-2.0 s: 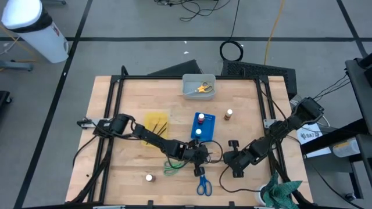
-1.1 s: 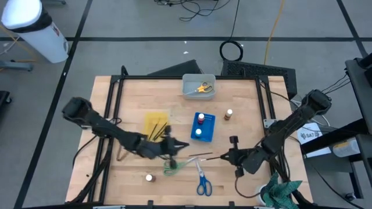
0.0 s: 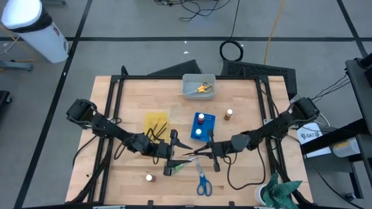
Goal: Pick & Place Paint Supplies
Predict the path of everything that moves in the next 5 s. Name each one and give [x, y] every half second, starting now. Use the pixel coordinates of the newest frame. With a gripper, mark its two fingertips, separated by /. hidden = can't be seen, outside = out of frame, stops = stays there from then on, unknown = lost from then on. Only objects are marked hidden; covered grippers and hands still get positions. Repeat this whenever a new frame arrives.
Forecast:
dark paintbrush with pale tip: [195, 153] [192, 150] [166, 134] hidden hidden [151, 128] [152, 130] [154, 132] stops
yellow tray: [155, 129] [155, 129] [155, 129] [152, 129] [150, 129] [148, 129] [148, 131] [149, 133] stops
robot's left gripper: [193, 150]/[191, 163] [190, 148]/[190, 149] [168, 127]/[168, 127] [162, 132]/[162, 132] [168, 131]/[169, 131] [151, 132]/[151, 132] [151, 141]/[152, 142] [158, 133]/[159, 133] [155, 137]/[158, 140] [155, 127]/[160, 132] [158, 127]/[163, 132]
robot's right gripper: [194, 152]/[194, 152] [194, 152]/[194, 150] [196, 151]/[196, 145] [196, 151]/[196, 144] [196, 151]/[196, 144] [197, 151]/[196, 145] [197, 151]/[196, 145] [197, 151]/[196, 145] [197, 151]/[196, 145] [197, 151]/[196, 145] [209, 161]/[208, 156]

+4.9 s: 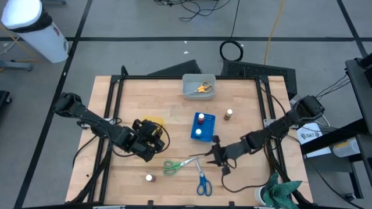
thin brown paintbrush: [201, 154] [201, 154] [201, 154] [200, 154] [199, 154] [199, 154] [198, 153] [188, 148] [159, 139] [152, 134] [149, 137]
robot's left gripper: [158, 127]/[163, 131] [170, 133]/[174, 138] [180, 138]/[183, 144] [181, 141]/[184, 147] [189, 152]/[190, 158] [190, 150]/[191, 155] [189, 154]/[189, 154] [180, 150]/[180, 150] [149, 146]/[149, 146] [145, 141]/[145, 141] [143, 140]/[146, 142]
robot's right gripper: [205, 162]/[204, 156] [216, 152]/[215, 152] [216, 153]/[216, 152] [216, 152]/[216, 152] [217, 151]/[217, 151] [217, 151]/[217, 151] [217, 152]/[217, 152] [216, 155]/[216, 155] stops

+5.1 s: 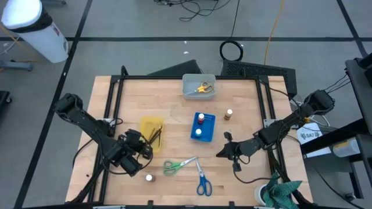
robot's left gripper: [142, 140]/[146, 142] [151, 142]/[157, 147] [178, 173]/[177, 180] [171, 171]/[171, 171] [171, 170]/[171, 171] [173, 170]/[173, 170] [173, 169]/[173, 170] [175, 169]/[175, 170] [178, 170]/[178, 171] stops
robot's right gripper: [216, 156]/[216, 156] [211, 167]/[211, 167] [211, 169]/[211, 169] [209, 165]/[209, 165] [209, 166]/[208, 163] [197, 163]/[196, 156] [198, 162]/[197, 156] [207, 154]/[207, 148] [217, 129]/[218, 126] [213, 121]/[213, 120] [212, 116]/[212, 116]

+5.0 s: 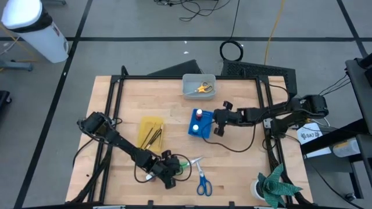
robot's left gripper: [180, 170]/[180, 171] [182, 168]/[182, 169] [183, 167]/[183, 167] [185, 165]/[186, 165] [186, 164]/[186, 164] [186, 167]/[186, 168] [186, 167]/[186, 168] [187, 165]/[187, 167] [183, 173]/[182, 175] [183, 167]/[182, 176] [181, 162]/[181, 169]
robot's right gripper: [212, 116]/[212, 116] [210, 113]/[210, 113] [209, 135]/[209, 135] [211, 155]/[211, 155] [207, 159]/[207, 159] [208, 159]/[208, 159] [206, 154]/[206, 154] stops

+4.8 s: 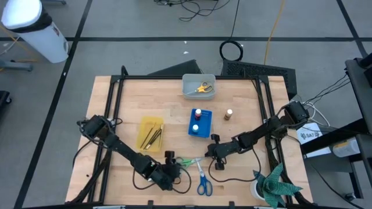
green scissors: [186, 162] [186, 160] [186, 162] [187, 161] [190, 150] [191, 102] [195, 87] [195, 88] stops
robot's left gripper: [182, 165]/[181, 173] [181, 162]/[181, 167] [180, 169]/[179, 171] [181, 172]/[180, 174] [182, 157]/[182, 159] [183, 111]/[183, 112] [190, 94]/[190, 95] [191, 93]/[192, 94] [190, 87]/[192, 94] [180, 94]/[183, 103] [171, 123]/[170, 134]
robot's right gripper: [206, 155]/[206, 155] [206, 155]/[206, 155] [206, 155]/[206, 155] [206, 155]/[206, 155] [216, 149]/[216, 149] [219, 147]/[219, 147] [219, 146]/[219, 146] [218, 143]/[218, 143] [218, 143]/[218, 143] [218, 143]/[218, 143] [217, 162]/[217, 162]

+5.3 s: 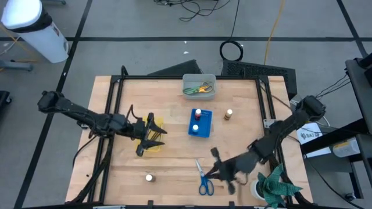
blue scissors: [204, 180] [204, 180] [204, 180] [203, 182] [202, 188] [202, 189] [202, 187] [202, 182] [204, 178] [205, 174] [206, 172]
robot's left gripper: [168, 133]/[165, 144] [169, 131]/[167, 141] [169, 130]/[167, 141] [169, 131]/[167, 141] [169, 131]/[167, 141] [169, 130]/[167, 140] [169, 130]/[167, 140] [170, 131]/[169, 141] [180, 145]/[178, 154] [177, 158]/[174, 169] [153, 167]/[152, 178]
robot's right gripper: [204, 177]/[204, 177] [201, 186]/[201, 186] [206, 190]/[206, 190] [214, 188]/[214, 188] [213, 178]/[213, 178] [212, 191]/[212, 191] [213, 196]/[213, 196] [211, 184]/[211, 184] [216, 176]/[216, 176] [210, 175]/[210, 175] [209, 174]/[209, 174]

